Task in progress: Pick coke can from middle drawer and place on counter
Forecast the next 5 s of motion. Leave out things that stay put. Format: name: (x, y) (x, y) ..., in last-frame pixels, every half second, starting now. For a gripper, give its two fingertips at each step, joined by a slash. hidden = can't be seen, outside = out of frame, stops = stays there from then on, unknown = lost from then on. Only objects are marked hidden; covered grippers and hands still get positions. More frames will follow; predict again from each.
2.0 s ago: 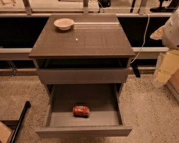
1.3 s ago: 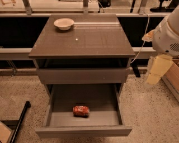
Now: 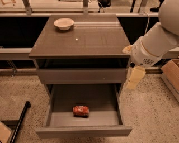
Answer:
robot gripper: (128, 90)/(123, 51) (116, 96)/(113, 60) (105, 99)/(105, 68) (101, 102)/(103, 71) (94, 105)/(97, 76) (88, 108)/(92, 80) (86, 111)/(90, 84) (83, 114)/(88, 88) (81, 116)/(86, 93) (79, 117)/(84, 97) (77, 118)/(83, 101)

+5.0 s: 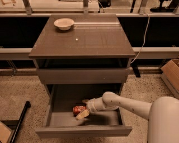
red coke can: (81, 111) (82, 109) (82, 108) (85, 101) (93, 84) (96, 64) (94, 40) (94, 44) (94, 42) (95, 40) (95, 39)
robot gripper: (77, 118)/(83, 101) (79, 115)/(83, 101) (80, 111)/(83, 101) (83, 103)/(85, 95) (91, 86)/(93, 77) (94, 67)/(94, 56) (92, 45)/(92, 31) (91, 48)/(92, 36) (92, 46)/(93, 35) (92, 43)/(94, 34) (92, 41)/(95, 32)

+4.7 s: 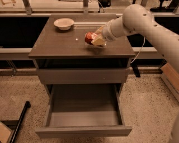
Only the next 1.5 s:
robot gripper: (92, 42)/(95, 33) (92, 41)/(94, 32) (91, 45)/(97, 27) (90, 49)/(99, 23)

